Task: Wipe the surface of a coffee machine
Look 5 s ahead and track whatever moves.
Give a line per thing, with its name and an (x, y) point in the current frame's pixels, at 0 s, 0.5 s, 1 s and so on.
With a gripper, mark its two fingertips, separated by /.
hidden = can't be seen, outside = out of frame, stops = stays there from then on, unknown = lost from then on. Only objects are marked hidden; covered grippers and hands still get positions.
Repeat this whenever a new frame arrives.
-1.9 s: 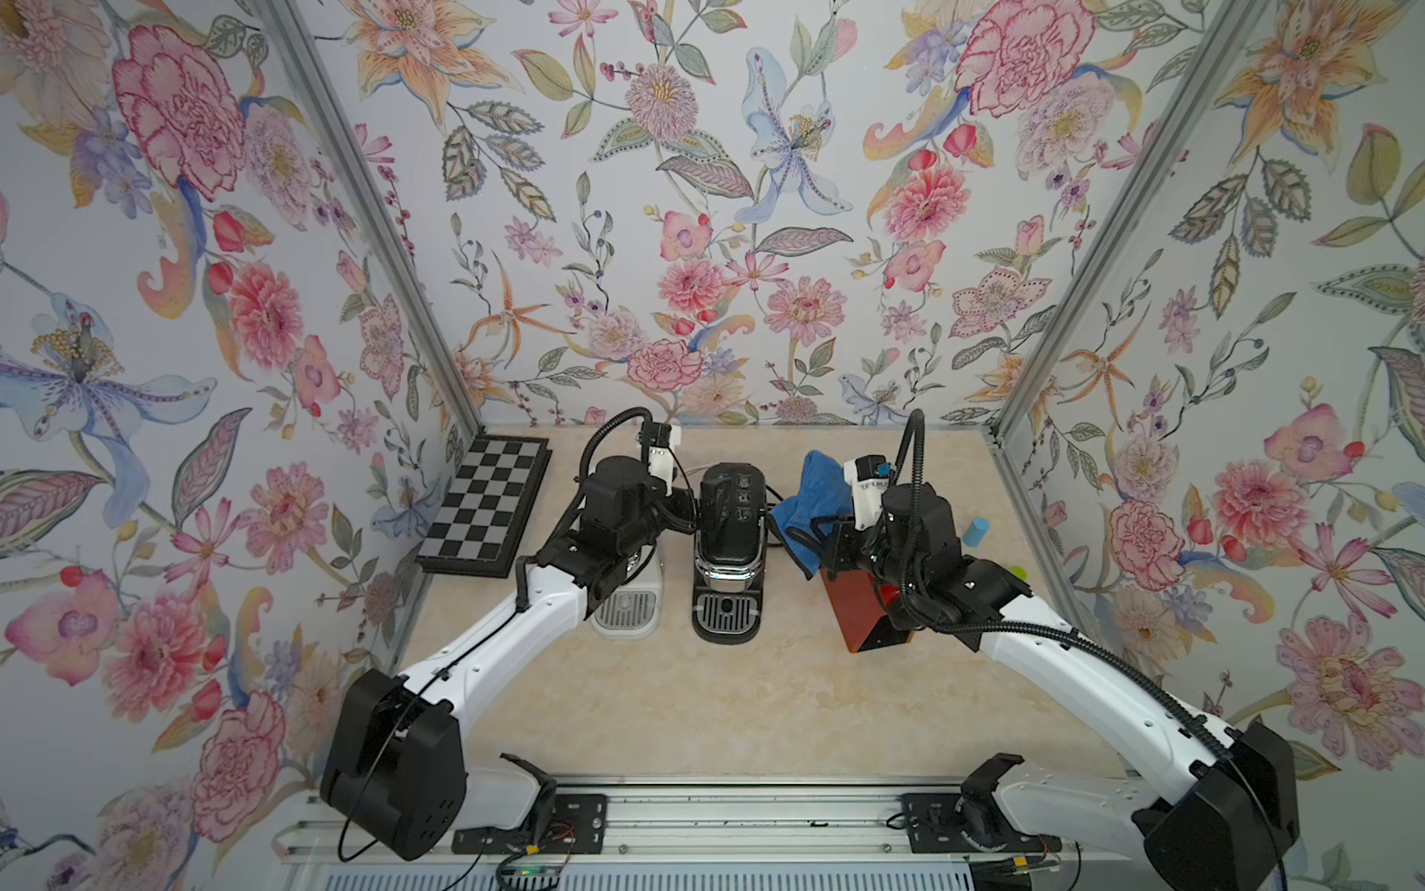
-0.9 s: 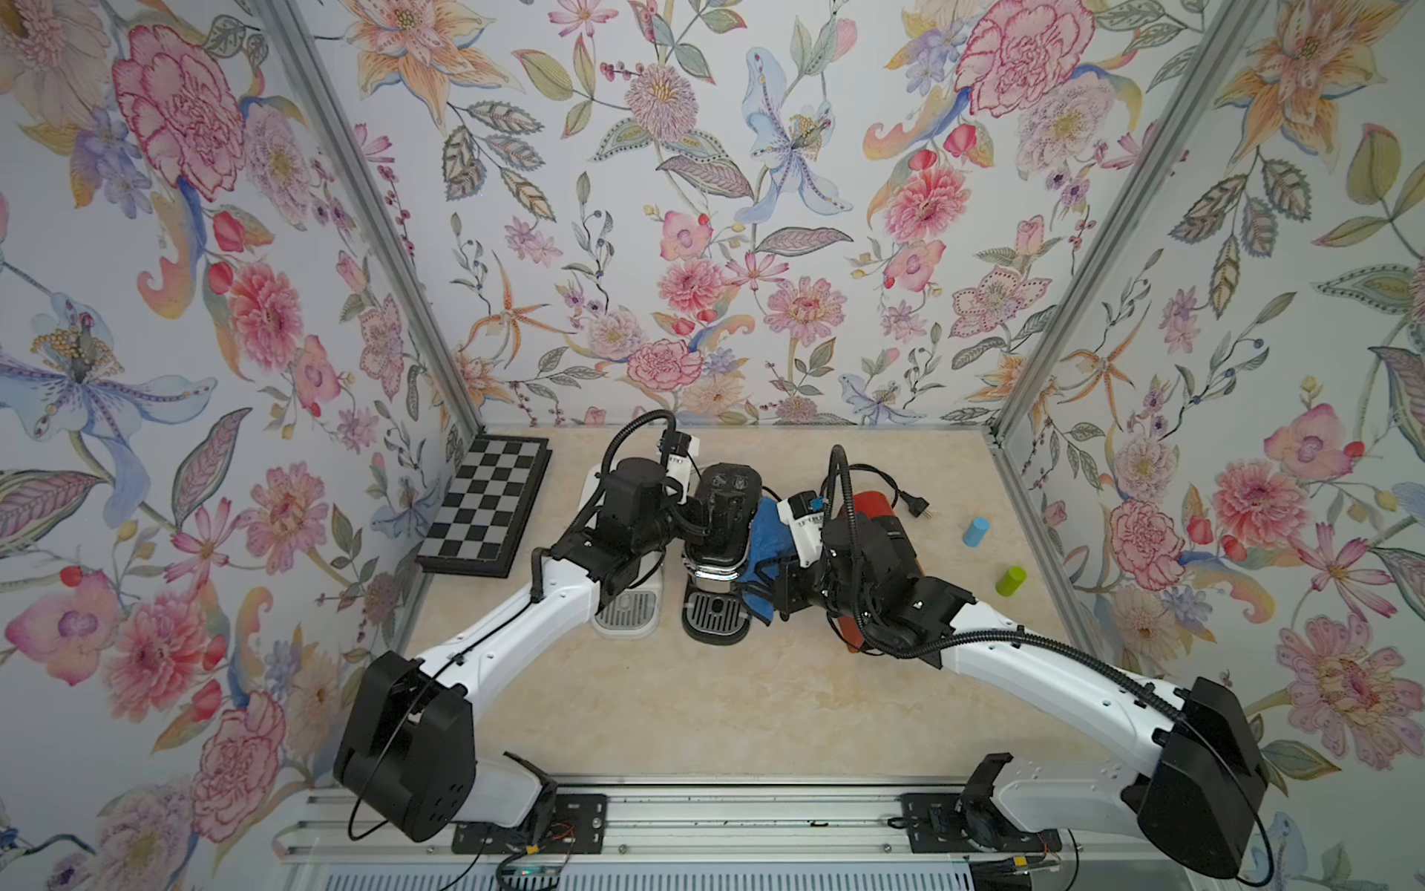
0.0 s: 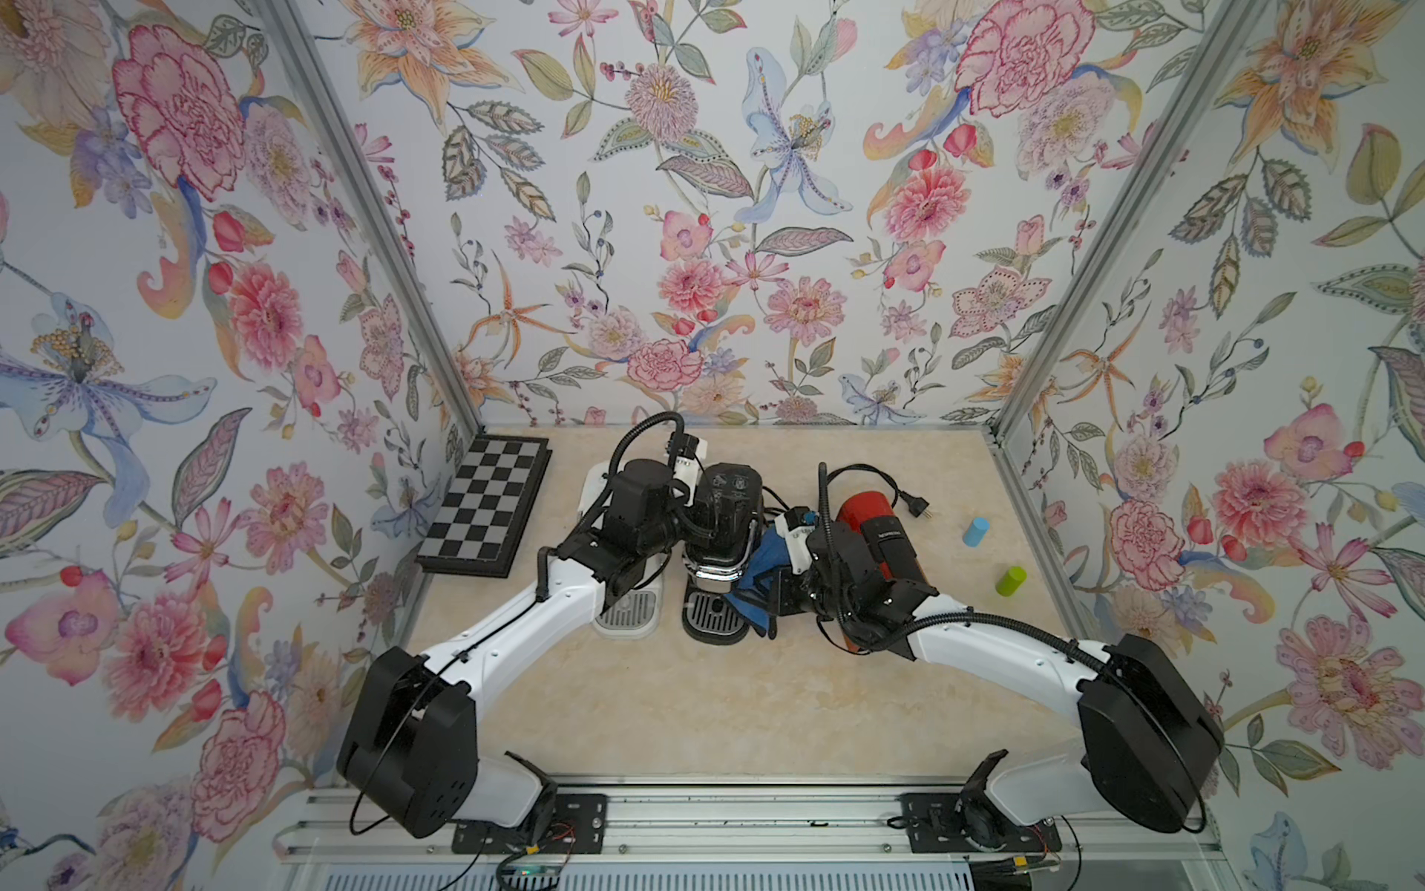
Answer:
blue cloth: (762, 581) (775, 550) (780, 514) (778, 524) (772, 560) (769, 565) (774, 538) (778, 511) (767, 566) stops
right gripper: (750, 590)/(753, 579) (759, 568)/(762, 557) (766, 536)/(768, 525) (766, 544)/(768, 533) (763, 575)/(765, 564) (760, 581)/(762, 570) (763, 558)/(765, 547) (765, 535)/(768, 524) (754, 584)/(756, 572) stops

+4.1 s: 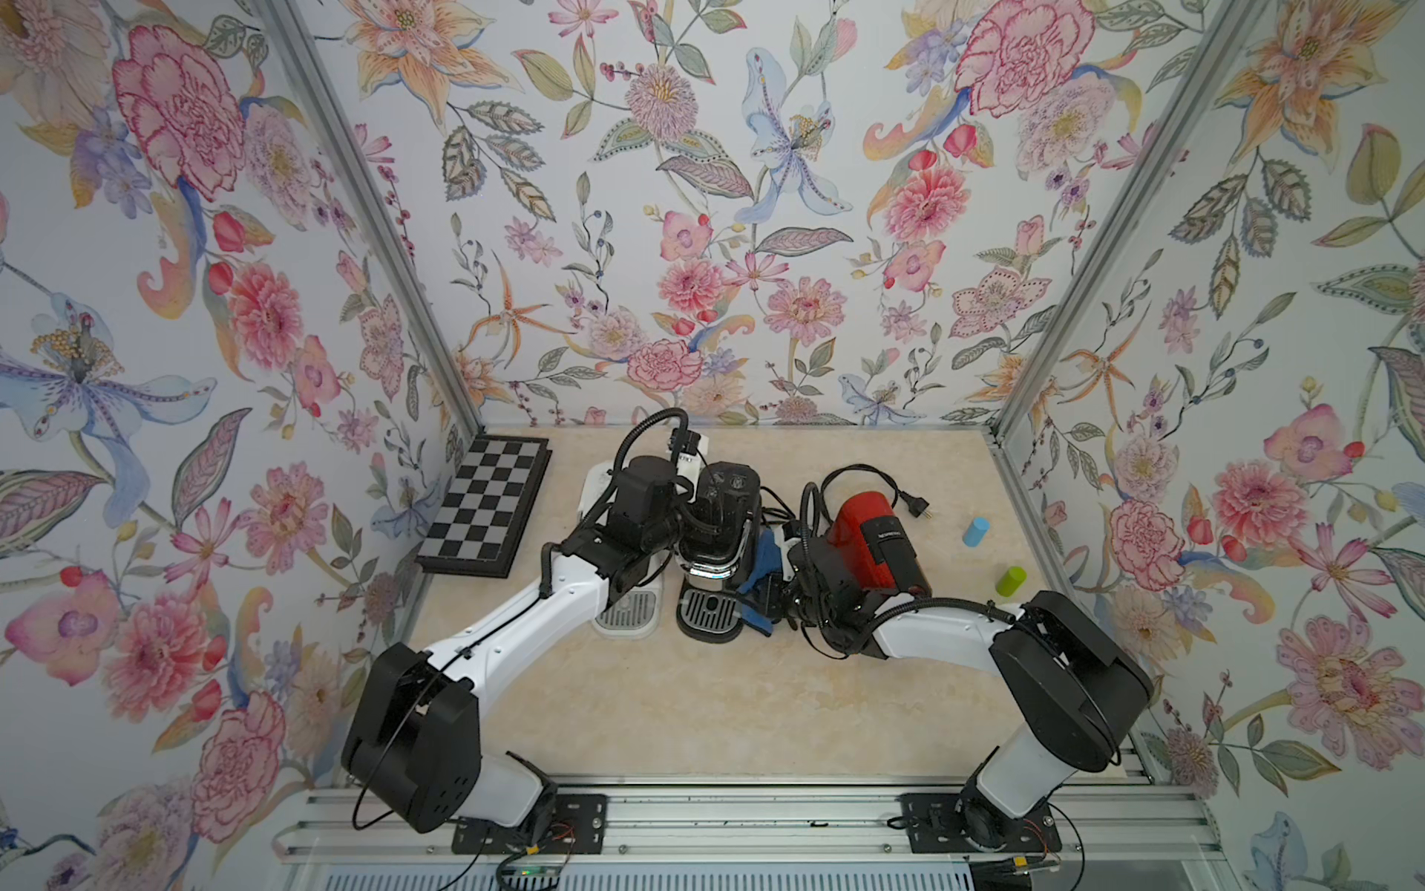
blue cloth: (764, 581) (765, 571) (766, 561) (766, 577) (767, 576) (775, 546) (780, 528) (781, 521) (773, 495) (759, 454) (749, 450)
black coffee machine: (717, 552) (717, 552) (717, 552) (717, 552) (717, 552) (717, 552) (717, 552) (717, 552) (717, 554) (727, 558) (750, 563)
left gripper: (715, 532)/(715, 512) (716, 539)/(716, 518) (717, 545)/(717, 523) (720, 552)/(720, 530) (725, 551)/(727, 528) (728, 537)/(730, 515) (726, 539)/(728, 516) (722, 553)/(724, 531) (717, 564)/(718, 542) (721, 572)/(721, 550) (749, 596)/(747, 574)
right gripper: (750, 597)/(753, 586) (751, 587)/(753, 576) (752, 577)/(754, 565) (754, 590)/(756, 579) (756, 588)/(758, 577) (764, 562)/(766, 551) (768, 547)/(770, 535) (767, 540)/(769, 529) (761, 522)/(764, 511) (758, 490)/(760, 479) (752, 486)/(754, 474)

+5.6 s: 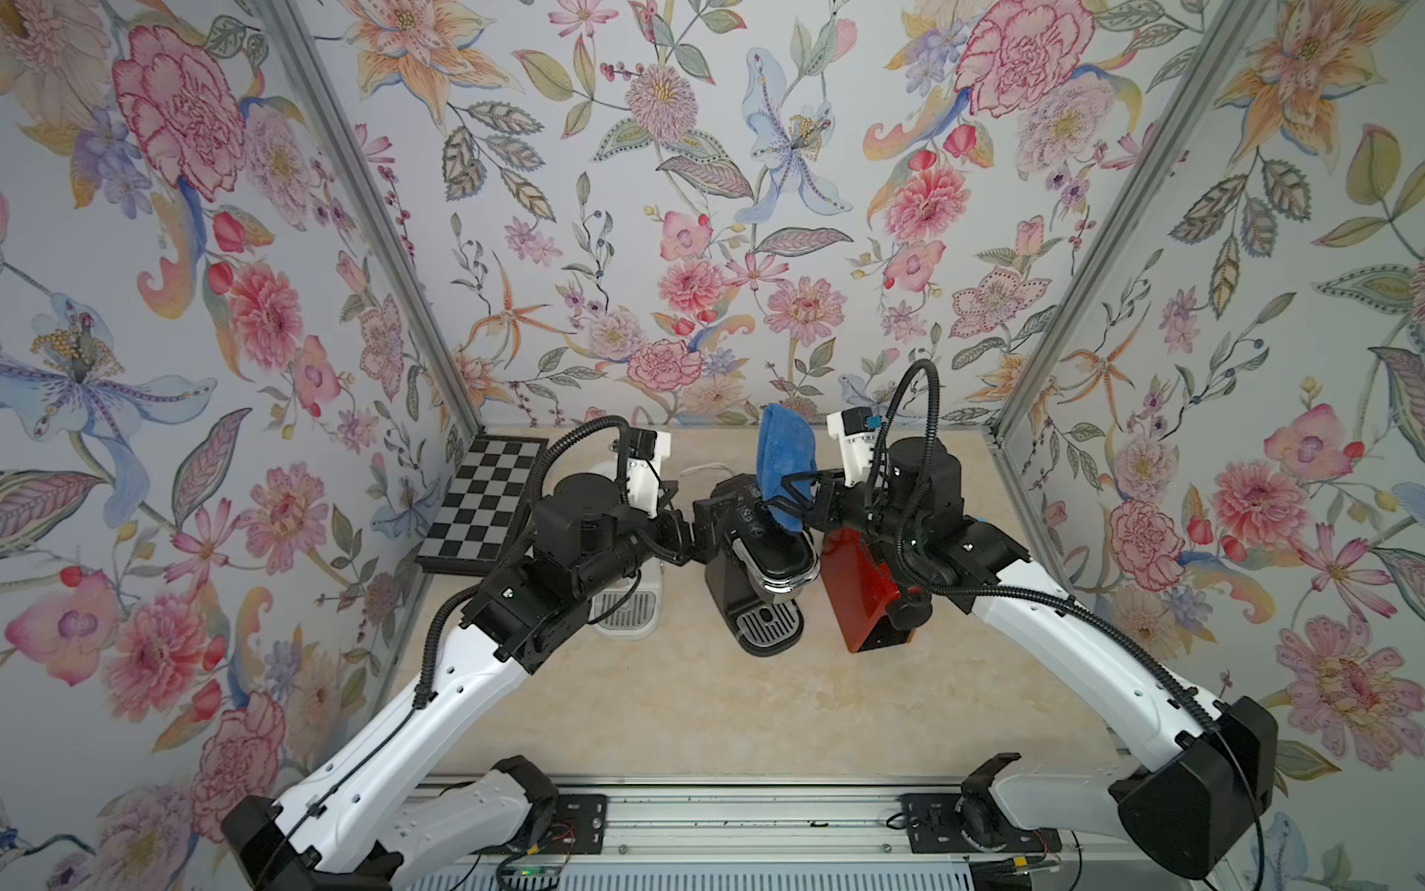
blue cloth: (784, 461) (774, 475) (765, 489) (755, 495) (708, 495) (688, 512) (703, 533) (716, 567) (717, 595) (728, 607) (727, 576)
left gripper: (697, 550)/(697, 528) (730, 535)/(732, 509) (764, 520)/(767, 491) (764, 508)/(772, 481) (715, 517)/(719, 499) (705, 540)/(704, 528) (728, 560)/(725, 548) (743, 593)/(741, 581) (743, 614)/(739, 603) (750, 623)/(746, 612) (749, 596)/(745, 585)
right gripper: (777, 499)/(784, 483) (767, 510)/(773, 495) (757, 521)/(761, 507) (751, 532)/(760, 511) (772, 538)/(778, 513) (781, 532)/(781, 509) (778, 528)/(778, 506) (784, 528)/(784, 506) stops

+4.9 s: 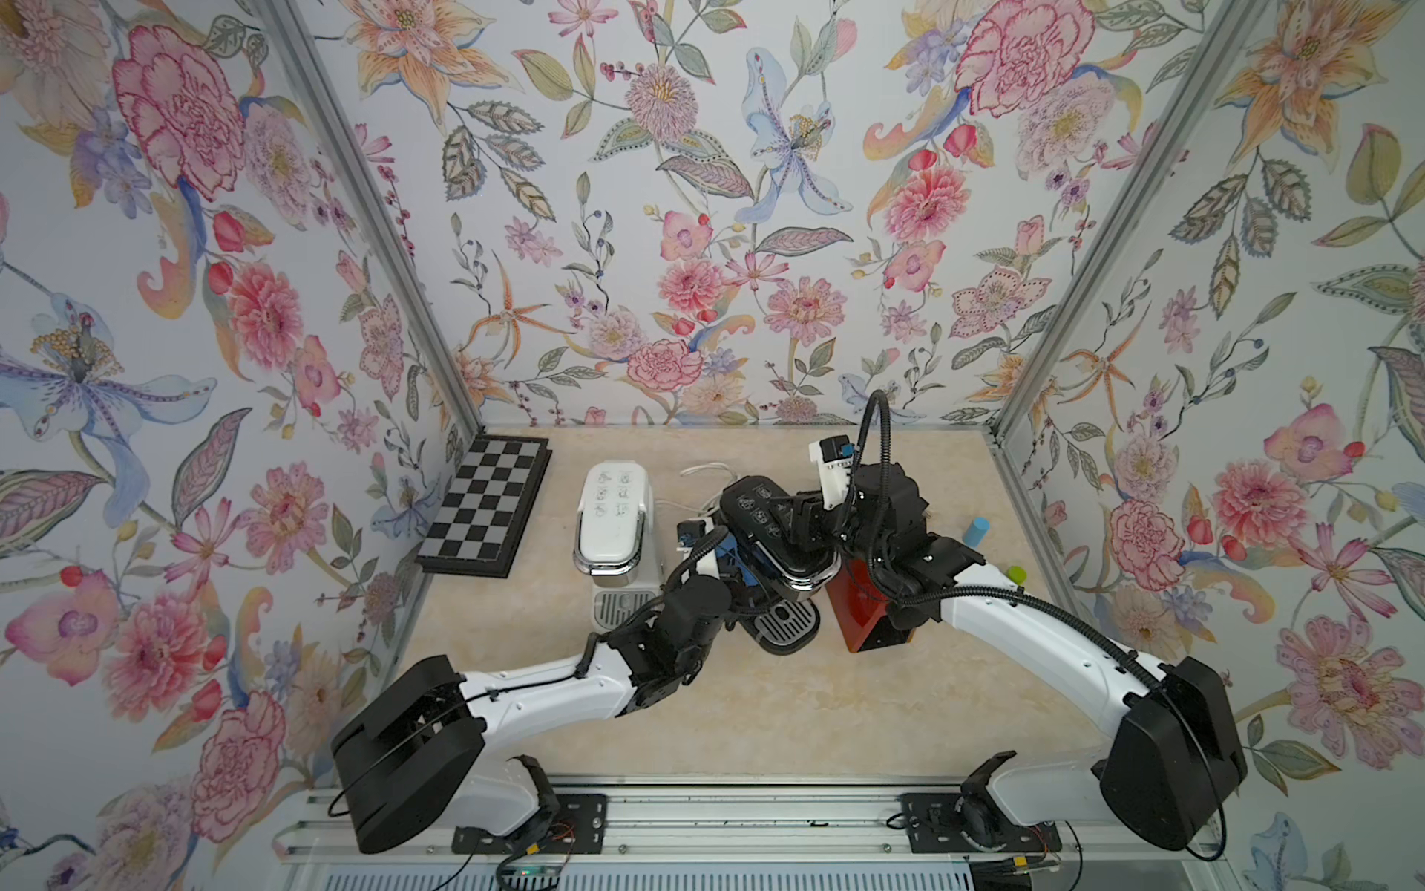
blue cloth: (728, 575) (722, 580) (717, 588) (715, 564) (711, 541) (709, 514) (685, 476) (706, 448) (715, 450) (719, 458) (723, 465)
left gripper: (750, 595)/(746, 584) (745, 602)/(740, 591) (739, 610)/(735, 599) (739, 590)/(735, 579) (735, 572)/(733, 561) (733, 552)/(731, 541) (713, 516)/(711, 505) (722, 485)/(720, 474) stops
right gripper: (790, 532)/(790, 510) (790, 535)/(790, 512) (790, 537)/(790, 515) (790, 537)/(790, 515) (792, 539)/(792, 516) (791, 557)/(791, 535) (783, 583)/(785, 560) (781, 590)/(784, 568) (784, 593)/(787, 570) (788, 595)/(790, 573) (797, 595)/(799, 573)

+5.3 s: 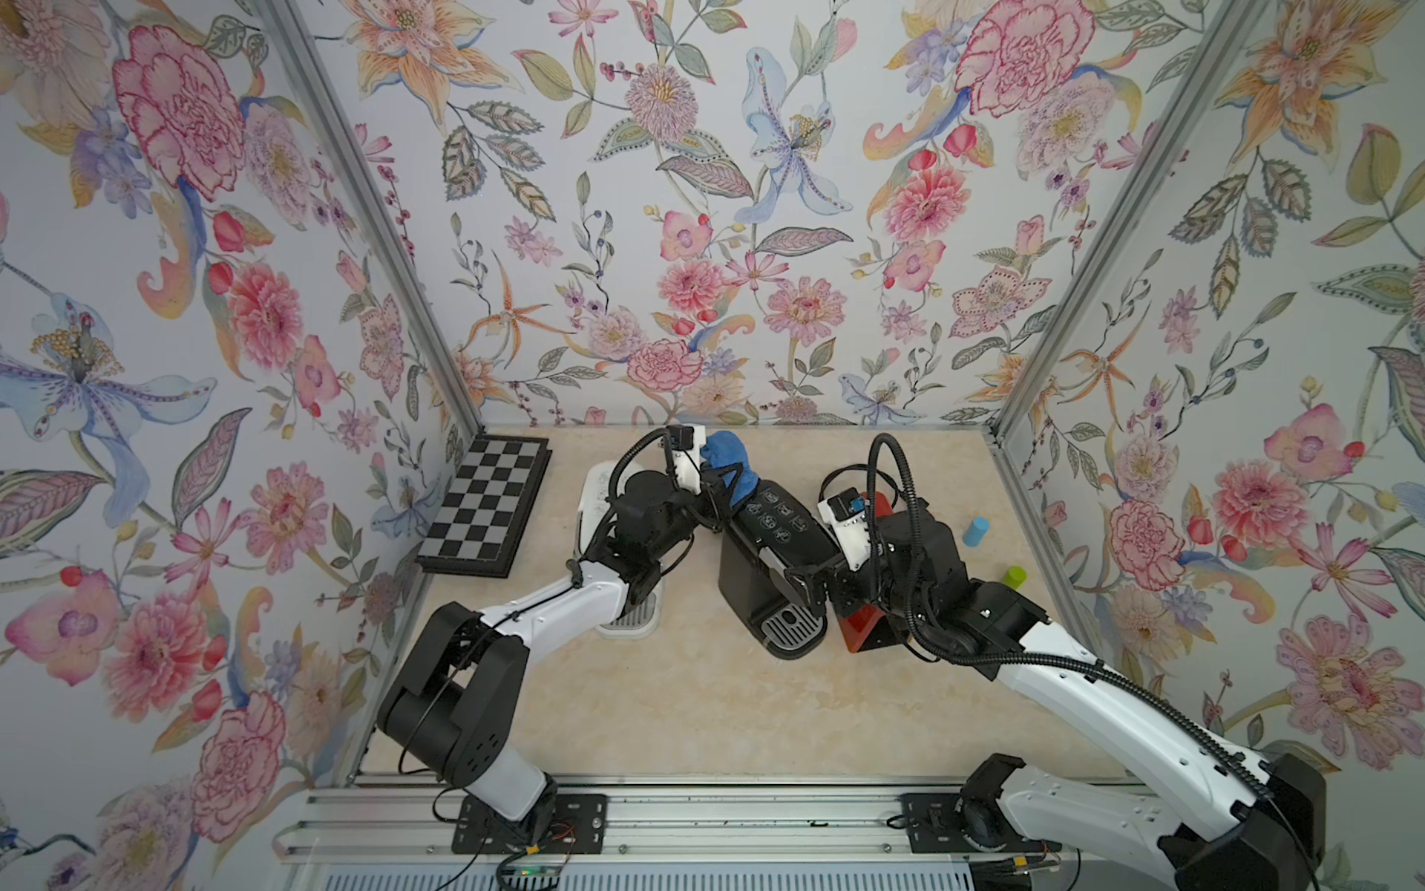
blue cloth: (726, 468) (746, 463) (733, 467) (730, 470) (735, 459) (730, 459) (719, 482) (715, 511) (712, 540) (713, 550) (720, 540)
left gripper: (733, 483)/(730, 472) (753, 497)/(753, 486) (743, 500)/(741, 489) (741, 505)/(739, 494) (746, 494)/(744, 482) (746, 492)/(744, 481) (737, 510)/(735, 498) (735, 535)/(733, 524) (731, 564)/(729, 553) stops
right gripper: (806, 593)/(808, 570) (810, 588)/(813, 566) (807, 581)/(809, 558) (813, 583)/(815, 560) (821, 567)/(823, 544) (806, 551)/(808, 529) (796, 542)/(798, 520) stops

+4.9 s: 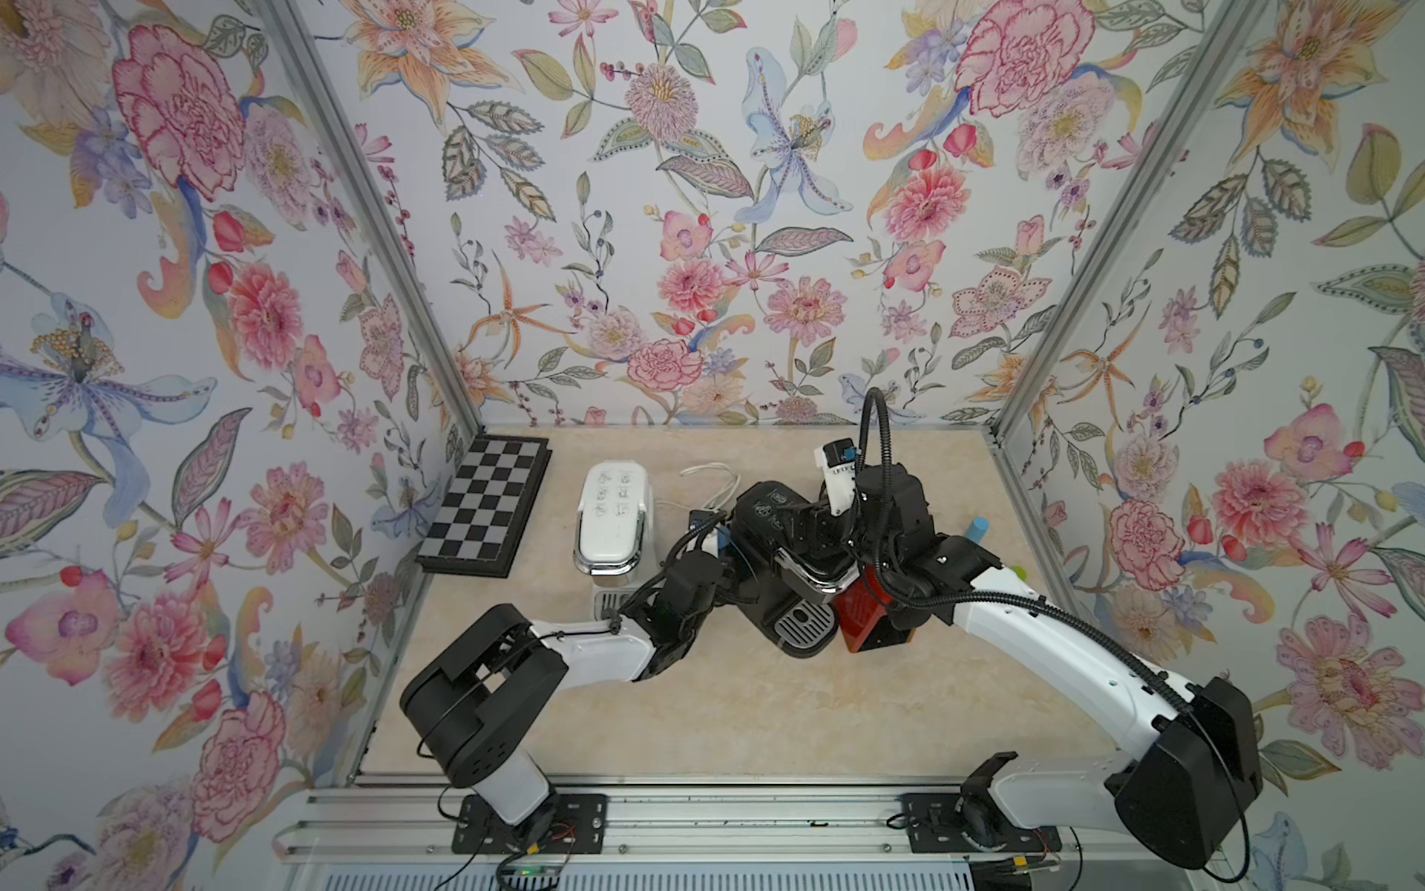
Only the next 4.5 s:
blue cloth: (719, 546) (728, 499) (726, 535) (734, 521) (750, 482) (744, 491) (736, 507) (734, 518) (747, 515) (761, 513)
left gripper: (739, 570)/(737, 559) (748, 539)/(746, 528) (744, 570)/(741, 559) (751, 558)/(749, 547) (765, 524)/(765, 513) (757, 538)/(757, 527) (747, 554)/(747, 543) (743, 561)/(744, 549) (755, 543)/(760, 529) (767, 525)/(776, 509)
right gripper: (793, 539)/(795, 517) (793, 539)/(795, 517) (795, 541)/(797, 519) (796, 542)/(799, 520) (805, 549)/(807, 527) (812, 562)/(815, 540) (800, 577)/(802, 553) (788, 586)/(791, 560) (781, 577)/(785, 545) (773, 569)/(780, 531)

